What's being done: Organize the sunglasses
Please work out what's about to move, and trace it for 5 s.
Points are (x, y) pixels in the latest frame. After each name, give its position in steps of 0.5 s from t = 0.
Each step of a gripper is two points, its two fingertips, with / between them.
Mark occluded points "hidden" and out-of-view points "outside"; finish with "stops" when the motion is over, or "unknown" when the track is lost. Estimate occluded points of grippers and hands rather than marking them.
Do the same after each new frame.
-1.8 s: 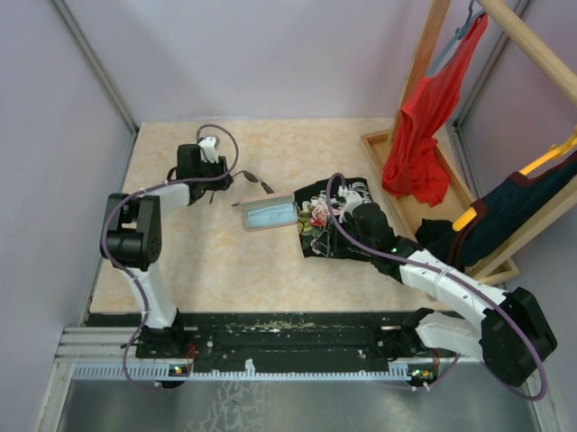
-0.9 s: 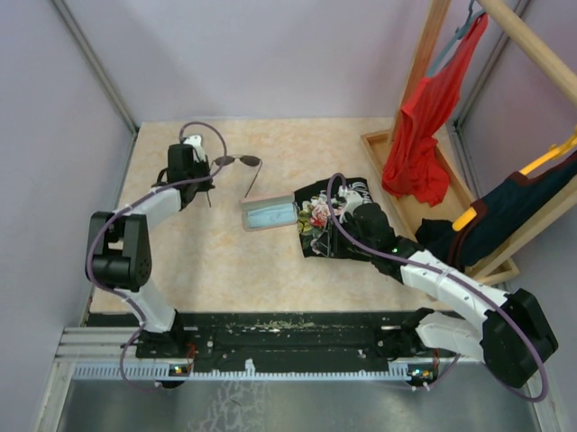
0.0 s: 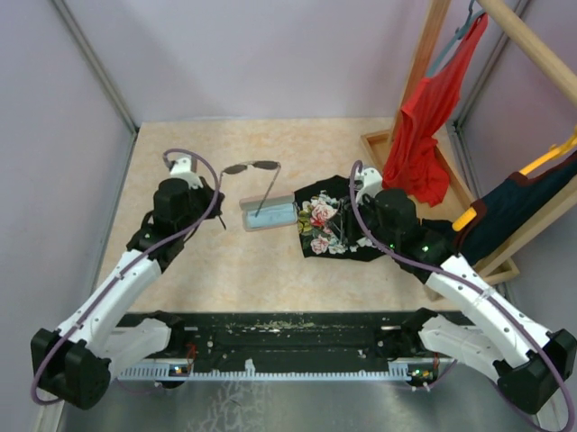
dark aviator sunglasses: (250, 172) (274, 217) (285, 226) (287, 229) (289, 231) (297, 238) (312, 249) stops
robot's left gripper: (222, 195)/(222, 195) (249, 233)/(249, 233) (258, 242)/(258, 242) (260, 244)/(260, 244) (259, 246)/(259, 246) (260, 248)/(260, 248) (273, 253)/(273, 253) (273, 252)/(273, 252) (274, 253)/(274, 253) (270, 248)/(277, 251) (253, 234)/(269, 240)
robot's right gripper: (326, 222)/(334, 218) (310, 265)/(316, 261) (298, 261)/(298, 261) (296, 248)/(296, 248) (292, 244)/(292, 244) (309, 221)/(316, 217) (307, 241)/(314, 235) (311, 247)/(316, 242) (313, 246)/(315, 245) (314, 245)/(314, 245) (320, 241)/(320, 241)

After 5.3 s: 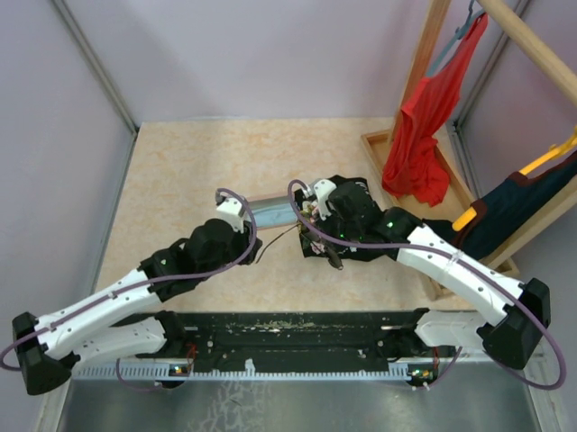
dark aviator sunglasses: (319, 246) (316, 245) (308, 245) (297, 247) (300, 243) (302, 239) (303, 238) (300, 243) (303, 242) (317, 238) (326, 255)
robot's left gripper: (251, 239)/(261, 242) (260, 247)/(266, 249) (272, 253)/(275, 255) (278, 256)/(279, 256) (262, 248)/(267, 250) (276, 245)/(280, 247) (291, 243)/(291, 243) (294, 241)/(294, 241) (295, 241)/(295, 241) (269, 209)/(276, 211) (262, 176)/(280, 191)
robot's right gripper: (323, 240)/(323, 240) (319, 239)/(319, 239) (310, 241)/(311, 241) (298, 242)/(298, 241) (311, 235)/(311, 235) (318, 230)/(318, 230) (307, 235)/(307, 235) (304, 238)/(304, 238) (304, 238)/(304, 238) (325, 231)/(325, 231) (330, 250)/(330, 250)

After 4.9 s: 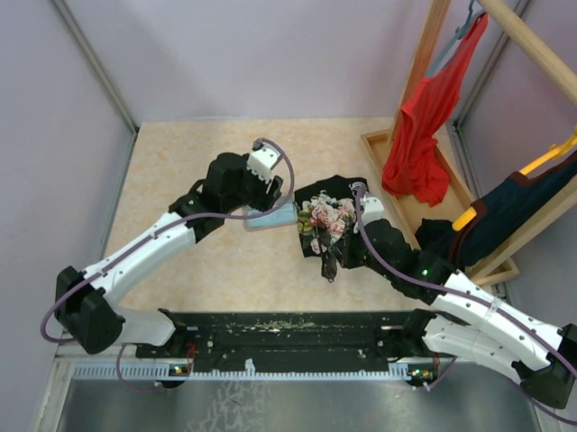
dark aviator sunglasses: (326, 255) (325, 260) (324, 265) (323, 265) (323, 266) stops
pink glasses case with blue lining: (269, 213) (269, 213) (269, 213) (269, 213) (269, 213) (269, 213) (267, 217) (258, 218) (257, 220) (257, 223) (255, 225)
robot's left gripper: (261, 179)/(279, 192) (262, 182)/(275, 201) (266, 179)/(276, 197) (265, 186)/(272, 197) (268, 192)/(272, 201) (268, 196)/(271, 202) (265, 199)/(267, 203) (250, 201)/(253, 204) (246, 205)/(250, 207) (242, 208)/(246, 209) (238, 216)/(243, 216)
robot's right gripper: (331, 247)/(331, 247) (328, 256)/(328, 256) (328, 259)/(328, 259) (327, 260)/(328, 260) (327, 261)/(327, 261) (327, 261)/(327, 261) (326, 261)/(326, 261) stops

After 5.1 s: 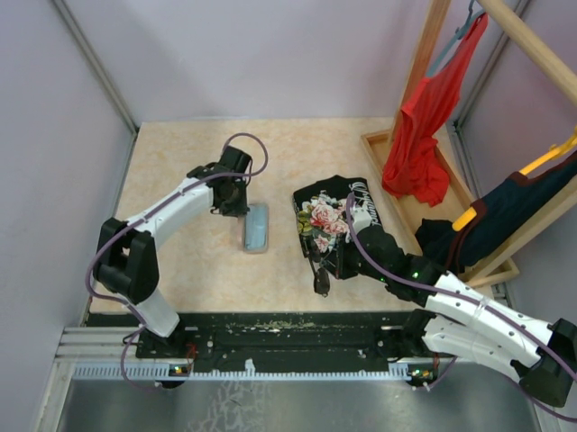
dark aviator sunglasses: (318, 266) (304, 253) (291, 240) (275, 228) (262, 219) (255, 216) (255, 218) (254, 220) (253, 223) (254, 225) (255, 227)
robot's left gripper: (238, 215)/(243, 214) (236, 214)/(246, 213) (227, 202)/(244, 200) (226, 209)/(245, 205) (225, 211)/(243, 206) (227, 214)/(245, 209) (229, 216)/(246, 211) stops
robot's right gripper: (321, 262)/(321, 262) (321, 262)/(321, 262) (303, 246)/(303, 246) (271, 218)/(271, 218) (263, 216)/(263, 216) (261, 215)/(261, 215) (259, 217)/(260, 217) (257, 219)/(257, 219) (258, 221)/(258, 221) (258, 225)/(258, 225) (257, 227)/(258, 227)

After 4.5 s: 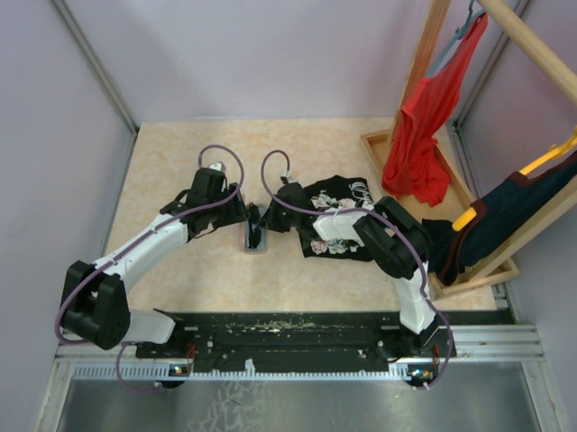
robot's right gripper: (258, 226)/(258, 226) (257, 227)/(258, 227) (257, 228)/(261, 228) (259, 226)/(266, 227) (262, 225)/(269, 226) (266, 225)/(273, 226) stops

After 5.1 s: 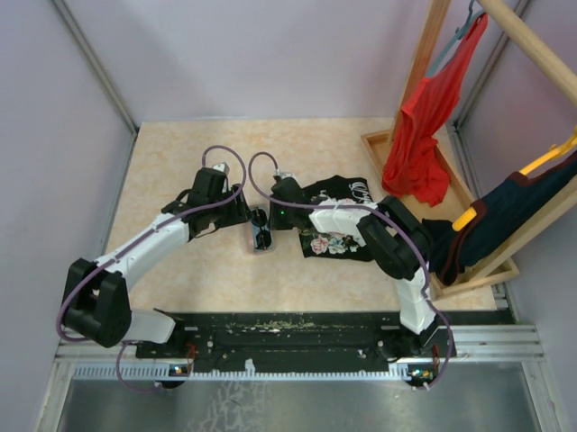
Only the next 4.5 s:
robot's left gripper: (236, 219)/(252, 215) (233, 214)/(247, 210) (231, 223)/(244, 219) (231, 226)/(240, 223) (234, 232)/(242, 229) (235, 231)/(242, 229) (239, 230)/(246, 228) (242, 227)/(249, 225) (249, 230)/(256, 228) (236, 208)/(249, 206)

